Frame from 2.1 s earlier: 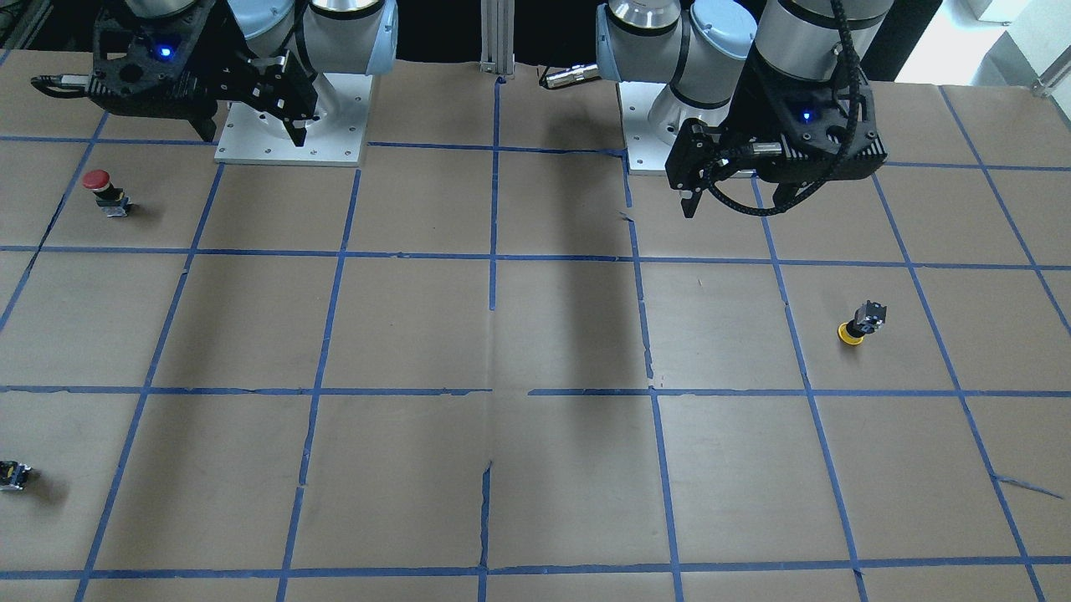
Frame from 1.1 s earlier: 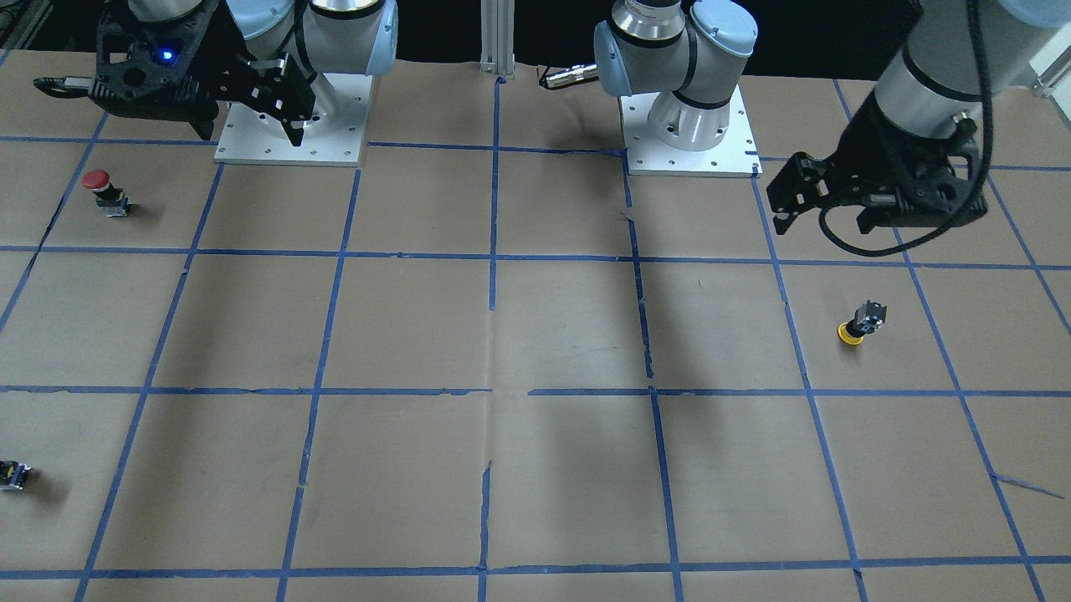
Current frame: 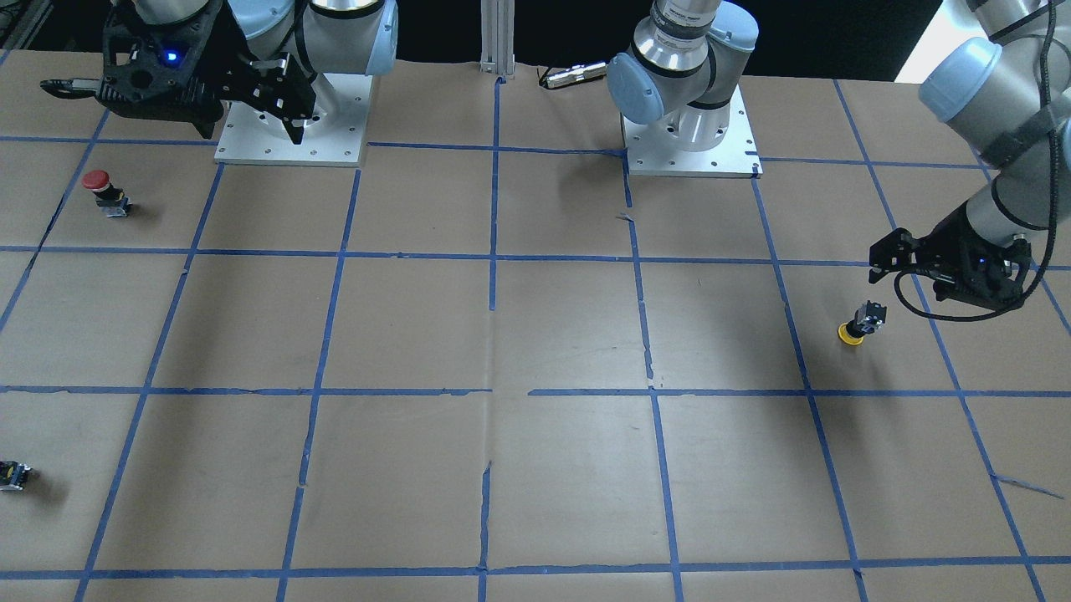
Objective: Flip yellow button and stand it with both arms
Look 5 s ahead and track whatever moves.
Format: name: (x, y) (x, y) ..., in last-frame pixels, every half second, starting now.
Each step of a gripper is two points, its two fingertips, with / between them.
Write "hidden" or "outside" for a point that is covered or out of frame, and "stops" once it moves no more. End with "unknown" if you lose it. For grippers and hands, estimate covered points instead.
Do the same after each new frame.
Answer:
yellow push button: (862, 323) (862, 323) (862, 323) (862, 322) (862, 322) (862, 321) (844, 292) (803, 227) (739, 168) (653, 114) (567, 59)
robot's left gripper: (930, 297)/(869, 280) (910, 311)/(855, 288) (905, 324)/(854, 300) (891, 322)/(846, 301) (878, 319)/(846, 306) (881, 321)/(861, 313) (861, 298)/(840, 288) (827, 232)/(811, 216) (722, 140)/(717, 113) (573, 63)/(568, 27) (543, 56)/(539, 18)
robot's right gripper: (290, 130)/(208, 125) (292, 130)/(210, 124) (295, 128)/(214, 122) (296, 126)/(215, 121) (295, 126)/(214, 121) (294, 126)/(213, 120) (293, 107)/(210, 106) (287, 130)/(212, 119) (277, 166)/(230, 144) (305, 178)/(290, 129) (330, 153)/(328, 90)

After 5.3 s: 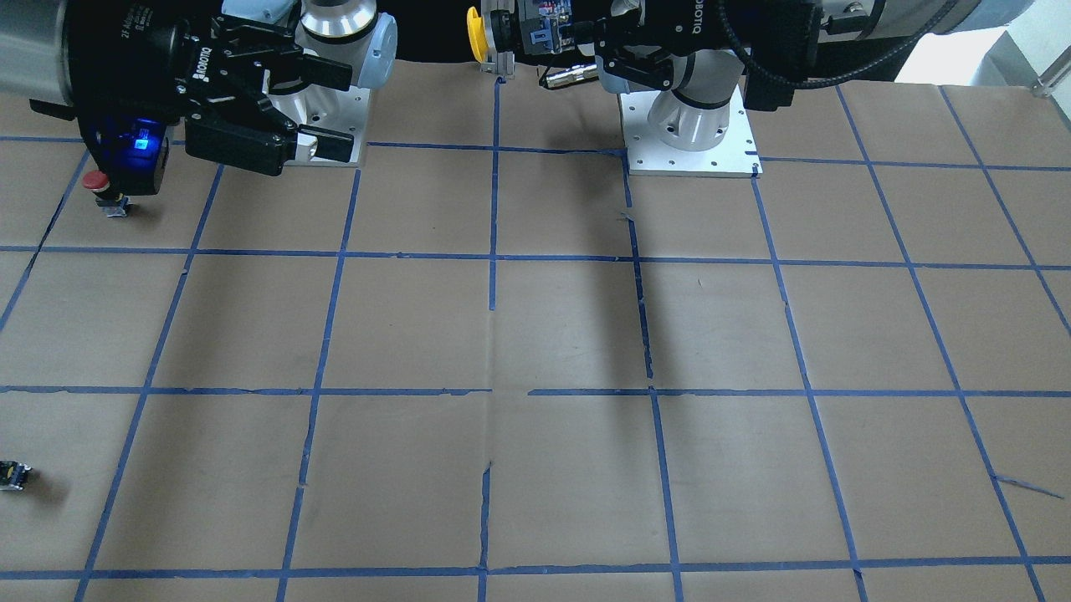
yellow push button: (520, 30) (515, 31) (510, 33) (506, 34) (503, 35) (497, 32) (488, 28) (479, 23) (425, 68) (358, 127) (281, 175)
robot's left gripper: (543, 27)/outside (546, 32)/outside (540, 36)/outside (528, 17)/outside (525, 22)/outside (521, 20)/outside (508, 11)/outside (505, 2)/outside (517, 20)/outside (582, 83)/outside (611, 180)/(588, 95)
robot's right gripper: (344, 135)/(344, 70) (364, 94)/(371, 29) (409, 78)/(411, 12) (429, 62)/outside (451, 40)/outside (454, 41)/outside (467, 42)/outside (471, 34)/(474, 5) (465, 36)/(468, 10) (357, 122)/(363, 96) (298, 202)/(298, 181)

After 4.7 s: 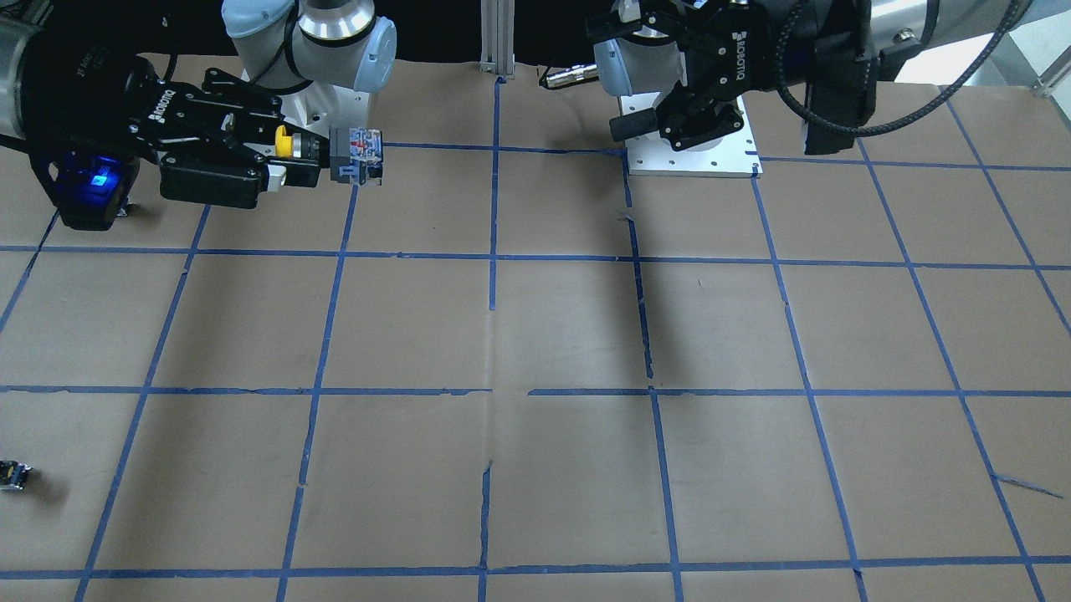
yellow push button: (330, 152) (245, 193) (160, 234) (86, 275) (49, 315) (49, 325) (56, 329) stops
robot's left gripper: (606, 123)/(585, 31) (595, 204)/(572, 125) (577, 183)/(552, 118) (619, 178)/(572, 142) (748, 167)/(676, 159) (791, 168)/(708, 168) (785, 182)/(699, 176) (792, 195)/(702, 182) stops
robot's right gripper: (321, 163)/(325, 139) (283, 216)/(277, 200) (193, 230)/(170, 227) (82, 274)/(54, 278) (51, 316)/(21, 321) (51, 329)/(22, 333) (56, 330)/(30, 333) (70, 325)/(45, 328) (71, 324)/(44, 328) (77, 321)/(33, 326) (71, 306)/(15, 312)

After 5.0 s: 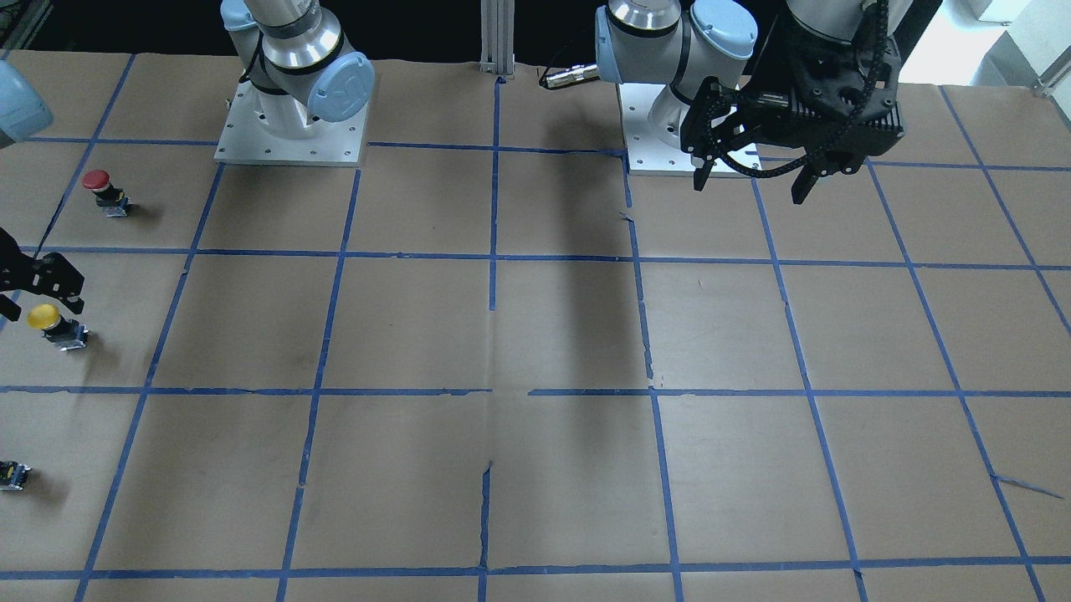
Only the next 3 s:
robot's right gripper: (71, 307)/(15, 312) (53, 272)/outside (82, 257)/(7, 254) (221, 208)/(135, 203) (254, 149)/(167, 146) (289, 143)/(204, 144) (293, 143)/(208, 144)

